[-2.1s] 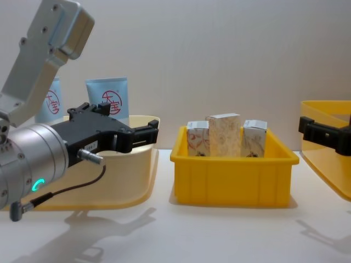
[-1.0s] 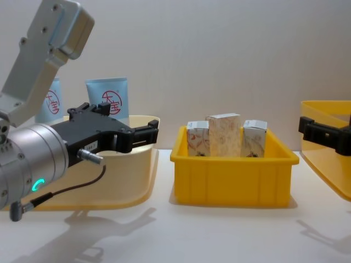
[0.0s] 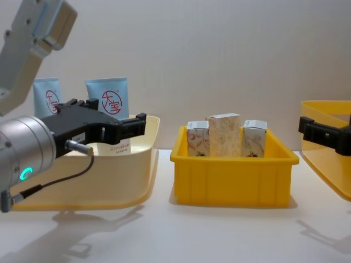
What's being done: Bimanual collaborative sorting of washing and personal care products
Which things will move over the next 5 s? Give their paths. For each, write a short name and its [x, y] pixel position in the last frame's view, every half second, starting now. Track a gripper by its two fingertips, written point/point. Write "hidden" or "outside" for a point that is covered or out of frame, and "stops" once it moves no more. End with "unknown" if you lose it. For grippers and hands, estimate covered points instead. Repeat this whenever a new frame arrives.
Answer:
blue and white cleanser tube: [111, 129] [111, 129] [111, 129] [111, 129] [111, 129] [111, 129] [109, 127] [119, 109] [131, 88] [148, 71] [181, 73]
left gripper: [94, 106]/[141, 124] [80, 106]/[127, 118] [74, 112]/[117, 118] [76, 116]/[117, 118] [85, 114]/[122, 113] [90, 110]/[120, 109] [96, 107]/[115, 107] [108, 89]/[124, 88] [120, 67]/[137, 65] [136, 48]/[154, 46] [168, 46]/[187, 45]

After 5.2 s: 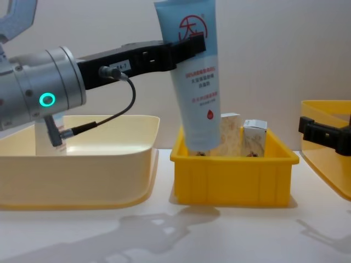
blue and white cleanser tube: [194, 73] [204, 76] [207, 77] [207, 78] [208, 78] [208, 78] [208, 78] [207, 78] [209, 78] [230, 73] [282, 53]
left gripper: [180, 45]/[200, 44] [190, 48]/[210, 47] [192, 49]/[213, 48] [193, 49]/[214, 48] [194, 49]/[214, 48] [194, 49]/[214, 48] [194, 49]/[214, 48] [194, 49]/[214, 48] [193, 49]/[218, 47] [190, 48]/[227, 47] [188, 47]/[231, 47]
right gripper: [304, 125]/[350, 119] [298, 118]/[347, 113] [275, 100]/[320, 96] [245, 98]/[290, 91] [215, 96]/[260, 86] [197, 109]/[241, 95] [187, 116]/[234, 101] [187, 116]/[224, 103] [192, 114]/[222, 104] [214, 108]/[243, 101] [264, 87]/[293, 82]

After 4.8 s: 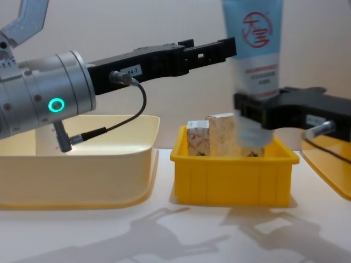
blue and white cleanser tube: [254, 67] [323, 33] hidden hidden hidden hidden hidden hidden hidden hidden hidden
left gripper: [188, 47]/[231, 47] [188, 47]/[231, 47] [188, 47]/[231, 47] [188, 47]/[231, 47] [188, 47]/[231, 47] [188, 47]/[231, 47] [188, 47]/[231, 47] [188, 47]/[231, 47] [188, 47]/[231, 47] [187, 47]/[230, 47] [178, 60]/[222, 63]
right gripper: [238, 102]/[267, 95] [304, 64]/[332, 61] outside outside outside outside outside outside outside outside outside

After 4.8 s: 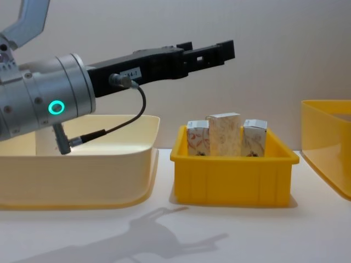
left gripper: [186, 49]/[229, 50] [167, 75]/[211, 82] [141, 96]/[187, 110] [115, 107]/[163, 127] [108, 110]/[156, 131] stops
right gripper: outside [330, 94]/[350, 90] [309, 119]/[350, 114] [304, 125]/[350, 119] [298, 123]/[346, 117] [289, 121]/[339, 115] [272, 123]/[320, 116] [256, 125]/[302, 117] [242, 131]/[288, 123] [237, 132]/[286, 126] [234, 132]/[284, 125]

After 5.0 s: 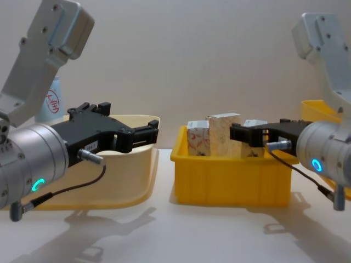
white box with grey pattern: [253, 152] [253, 152] [253, 152] [254, 152] [254, 152] [258, 128] [262, 103] [264, 89] hidden hidden hidden
right gripper: [234, 132]/[284, 125] [231, 129]/[282, 122] [231, 130]/[282, 123] [237, 130]/[277, 124] [243, 129]/[271, 124] [249, 104]/[277, 100] [254, 79]/[283, 75] [258, 65]/[287, 60] outside outside outside

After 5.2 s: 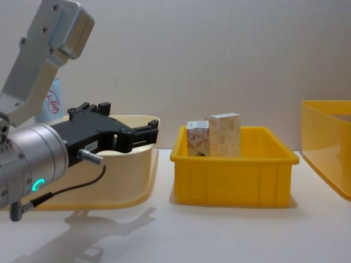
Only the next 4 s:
right gripper: outside outside outside outside [346, 95]/[350, 92] [335, 84]/[350, 81] [318, 73]/[350, 70] [312, 94]/[350, 91] [305, 119]/[350, 114]

